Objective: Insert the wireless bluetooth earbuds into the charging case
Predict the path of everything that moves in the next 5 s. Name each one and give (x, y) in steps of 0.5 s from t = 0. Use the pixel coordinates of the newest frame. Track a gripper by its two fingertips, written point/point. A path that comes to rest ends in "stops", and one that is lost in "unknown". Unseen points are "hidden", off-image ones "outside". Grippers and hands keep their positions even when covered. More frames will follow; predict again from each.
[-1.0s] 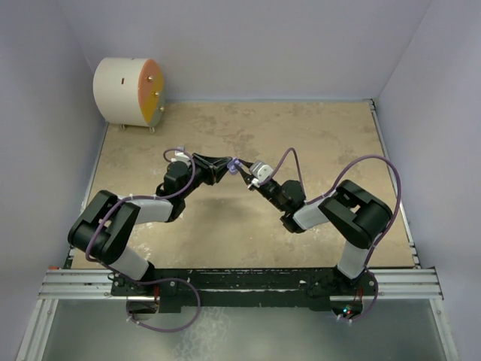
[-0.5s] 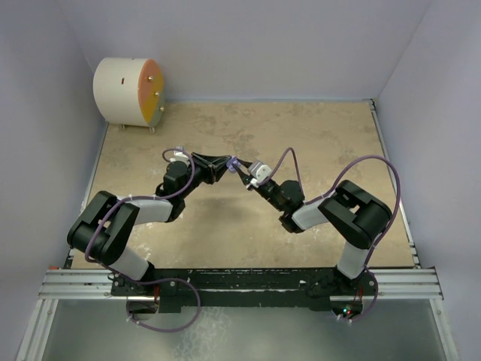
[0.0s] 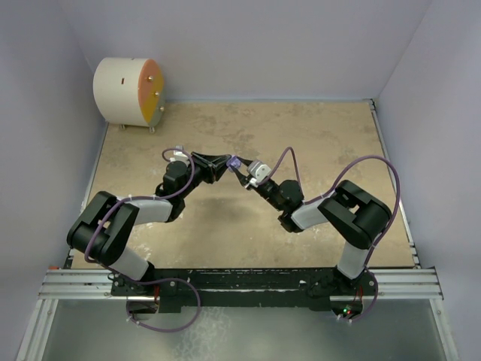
purple charging case: (234, 162) (233, 163) (234, 163) (224, 159) (216, 157) (217, 160) (217, 160) (218, 160) (221, 159) (224, 154) (232, 148)
purple earbud: (234, 163) (234, 164) (234, 164) (224, 160) (216, 158) (217, 161) (217, 161) (218, 161) (221, 159) (224, 155) (233, 148)
robot's left gripper: (230, 160)/(230, 156) (230, 159)/(229, 156) (230, 160)/(230, 156) (220, 156)/(220, 153) (210, 153)/(210, 150) (211, 157)/(212, 154) (212, 157)/(213, 154) (213, 157)/(214, 154) (214, 158)/(215, 155) (213, 155)/(213, 152) (227, 146)/(226, 142)
robot's right gripper: (229, 164)/(235, 157) (231, 157)/(240, 148) (239, 125)/(258, 113) (241, 153)/(262, 144) (229, 161)/(253, 153) (224, 165)/(247, 156) (223, 166)/(245, 157) (225, 162)/(248, 153) (227, 160)/(250, 152) (240, 166)/(263, 159) (238, 159)/(262, 153)

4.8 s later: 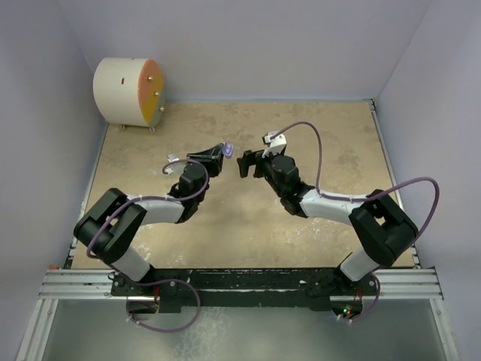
purple charging case: (228, 150) (237, 145) (237, 146) (237, 148) (242, 148) (251, 147) (258, 148) stops
purple earbud: (228, 151) (238, 145) hidden hidden hidden hidden hidden hidden hidden hidden hidden
robot's left gripper: (222, 148)/(222, 145) (232, 144)/(231, 140) (233, 145)/(232, 142) (234, 146)/(232, 143) (231, 154)/(230, 150) (239, 152)/(241, 149) (253, 145)/(256, 142) (253, 144)/(256, 141) (243, 145)/(252, 137) (188, 135)/(200, 124) (154, 163)/(168, 149)
robot's right gripper: (238, 159)/(261, 152) (238, 164)/(262, 158) (237, 155)/(262, 151) (238, 152)/(264, 148) (251, 148)/(277, 147) (267, 130)/(295, 131) (270, 133)/(298, 133) (272, 133)/(299, 133) (270, 134)/(297, 134) (271, 133)/(297, 133) (288, 134)/(312, 140)

